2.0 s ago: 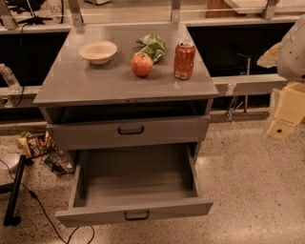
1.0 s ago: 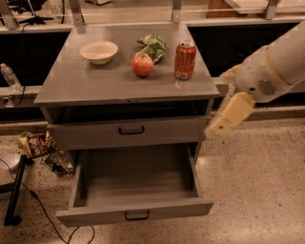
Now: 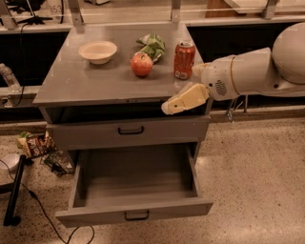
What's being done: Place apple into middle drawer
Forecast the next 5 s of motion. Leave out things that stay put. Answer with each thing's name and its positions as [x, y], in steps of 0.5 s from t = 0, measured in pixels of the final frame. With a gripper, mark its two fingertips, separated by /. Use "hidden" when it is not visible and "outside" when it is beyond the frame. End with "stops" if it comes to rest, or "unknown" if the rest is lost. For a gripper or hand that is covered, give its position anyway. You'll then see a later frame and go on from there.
red apple: [142, 65] [142, 65] [142, 65] [142, 65] [142, 65] [141, 64] [136, 65] [135, 65] [137, 76] [142, 93] [149, 112]
robot gripper with yellow fingers: [164, 109]/[193, 69] [147, 100]/[177, 63] [131, 91]/[159, 57] [126, 86]/[154, 55] [121, 81]/[149, 53] [120, 76]/[145, 53] [122, 70]/[136, 55] [122, 70]/[135, 54] [125, 83]/[137, 65] [129, 102]/[141, 81] [136, 123]/[148, 99]

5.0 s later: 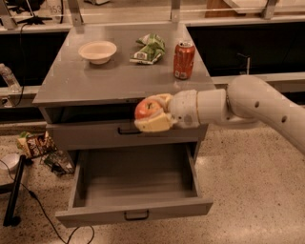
red apple: [149, 112] [144, 135] [144, 148] [146, 159] [148, 170] [148, 177] [142, 179] [141, 181] [142, 183] [143, 186] [147, 191]
robot gripper with yellow fingers: [136, 123]/[148, 99] [132, 147]/[143, 122] [132, 158]/[142, 135] [135, 168]/[144, 147] [138, 179]/[146, 158] [139, 186]/[146, 167] [135, 188]/[142, 169] [134, 190]/[141, 171] [133, 192]/[141, 173] [134, 194]/[143, 174] [133, 199]/[145, 173]

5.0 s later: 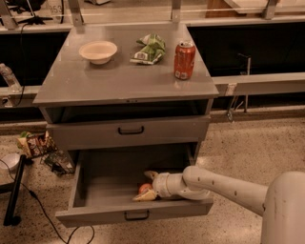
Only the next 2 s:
robot gripper with yellow fingers: [133, 199]/[145, 173] [136, 196]/[148, 173] [142, 183]/[151, 171] [149, 176]/[161, 161] [169, 161]/[171, 158]

